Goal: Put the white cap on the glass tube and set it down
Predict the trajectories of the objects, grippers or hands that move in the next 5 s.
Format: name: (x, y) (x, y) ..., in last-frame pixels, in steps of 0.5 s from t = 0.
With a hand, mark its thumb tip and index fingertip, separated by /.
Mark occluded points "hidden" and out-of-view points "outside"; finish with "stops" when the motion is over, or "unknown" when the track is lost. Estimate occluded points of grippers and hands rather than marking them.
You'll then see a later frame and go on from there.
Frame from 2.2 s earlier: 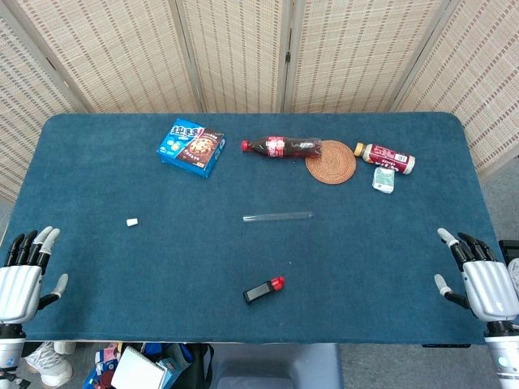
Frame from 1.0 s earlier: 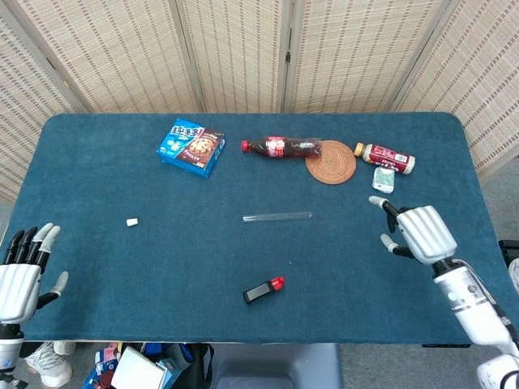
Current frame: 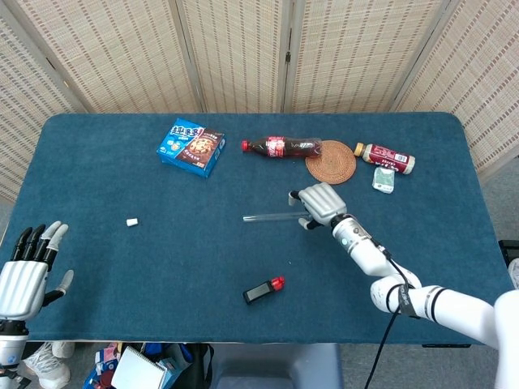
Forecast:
glass tube: (277, 216) (277, 216) (277, 216) (277, 217) (278, 216) (296, 205) (330, 198) (347, 207) (349, 213) stops
left robot hand: (71, 272)/(66, 226) (71, 273)/(65, 228) (70, 274)/(65, 229) (71, 274)/(65, 230) (72, 273)/(68, 228) (89, 257)/(93, 215) (111, 243)/(124, 212) (116, 245)/(131, 223) (114, 246)/(125, 226) (113, 243)/(125, 223) (118, 240)/(129, 221)
right robot hand: (301, 220)/(291, 203) (288, 223)/(280, 209) (280, 223)/(273, 211) (278, 223)/(272, 212) (277, 221)/(273, 212) (295, 212)/(291, 201) (329, 206)/(326, 194) (347, 214)/(344, 202) (348, 219)/(344, 207) stops

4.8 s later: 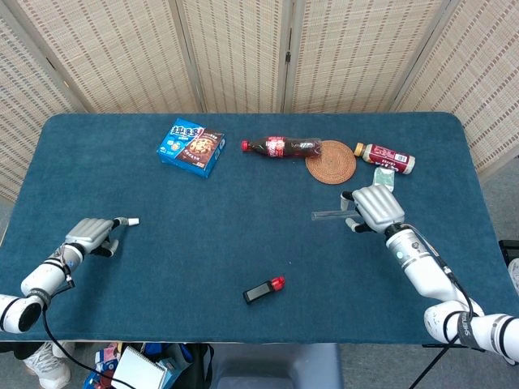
left robot hand: (116, 241)/(127, 222) (121, 238)/(133, 219) (125, 236)/(137, 217) (124, 222)/(134, 199) (132, 217)/(136, 205) (136, 224)/(141, 209) (139, 225)/(142, 212) (139, 224)/(142, 213) (139, 224)/(142, 214) (139, 224)/(141, 214) (139, 217)/(141, 208)

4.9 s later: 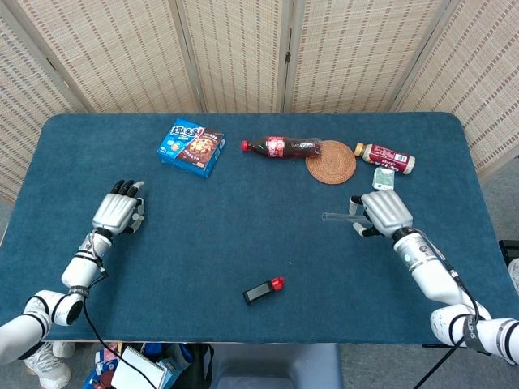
glass tube: (358, 218) (341, 217) (299, 216) (267, 213) (256, 212) (254, 214) (253, 213) (253, 214) (252, 214) (251, 212) (264, 216)
white cap: (138, 217) (139, 200) (160, 193) (188, 197) (206, 204) (216, 208) (218, 209) (220, 211) (220, 211) (217, 215) (228, 223)
left robot hand: (139, 221)/(140, 212) (139, 205)/(141, 195) (159, 199)/(162, 189) (186, 203)/(190, 192) (204, 211)/(209, 200) (214, 215)/(219, 204) (215, 215)/(222, 205) (218, 217)/(225, 207) (221, 217)/(227, 207) (221, 215)/(229, 205) (196, 212)/(216, 171)
right robot hand: (355, 224)/(352, 214) (336, 224)/(332, 213) (293, 221)/(289, 210) (261, 218)/(257, 207) (250, 217)/(245, 205) (246, 218)/(242, 206) (246, 219)/(242, 207) (245, 219)/(241, 207) (243, 219)/(239, 207) (244, 220)/(240, 208) (267, 221)/(262, 210)

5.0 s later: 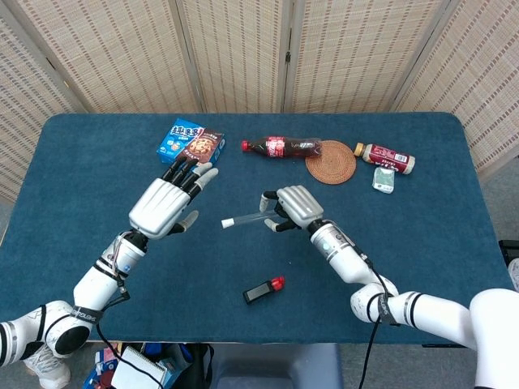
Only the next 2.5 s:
left robot hand: (196, 212)/(216, 171) (176, 214)/(192, 173) (176, 216)/(193, 175) (168, 215)/(183, 173) (131, 219)/(139, 177) (101, 224)/(101, 182)
right robot hand: (267, 221)/(262, 210) (269, 224)/(267, 214) (270, 228)/(266, 215) (276, 223)/(269, 201) (328, 217)/(323, 198) (377, 215)/(374, 203)

